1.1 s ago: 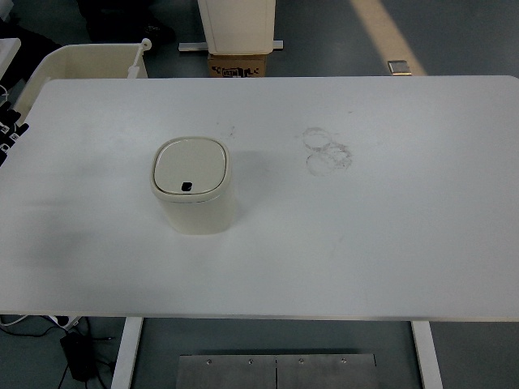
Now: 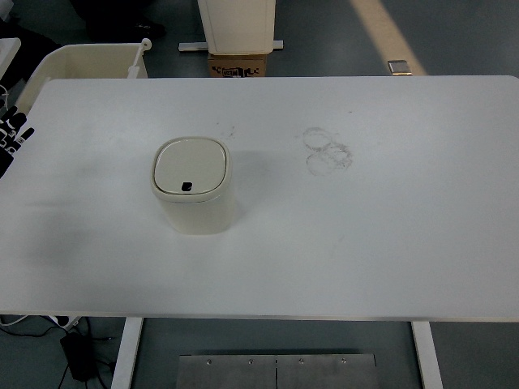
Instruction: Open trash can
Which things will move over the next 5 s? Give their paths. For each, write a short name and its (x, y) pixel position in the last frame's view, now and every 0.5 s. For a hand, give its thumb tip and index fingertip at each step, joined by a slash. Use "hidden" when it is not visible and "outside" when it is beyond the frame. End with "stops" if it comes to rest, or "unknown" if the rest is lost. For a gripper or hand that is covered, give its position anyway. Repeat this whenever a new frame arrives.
black and white robot hand: (33, 129)/(24, 116) (25, 117)/(17, 102) (25, 118)/(17, 102) (44, 98)/(38, 85) (97, 68)/(94, 54) (148, 107)/(145, 90) (175, 175)/(174, 150) (190, 188)/(185, 153) (184, 210)/(186, 172) (183, 218)/(187, 185) (183, 223)/(188, 197)

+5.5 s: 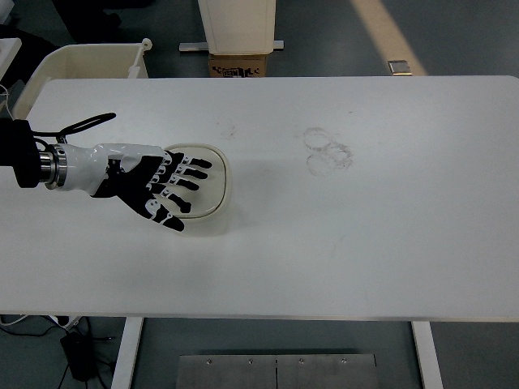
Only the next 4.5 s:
small cream trash can with hinged lid: (193, 190) (193, 188) (194, 185) (193, 181) (193, 177) (192, 173) stops
black and white robot hand: (183, 229)/(188, 209) (184, 211)/(188, 181) (185, 192)/(187, 155) (184, 173)/(185, 136) (183, 154)/(182, 117) (169, 115)/(168, 86) (118, 43)/(115, 31) (58, 51)/(53, 35) (33, 112)/(25, 100) (40, 134)/(32, 122)

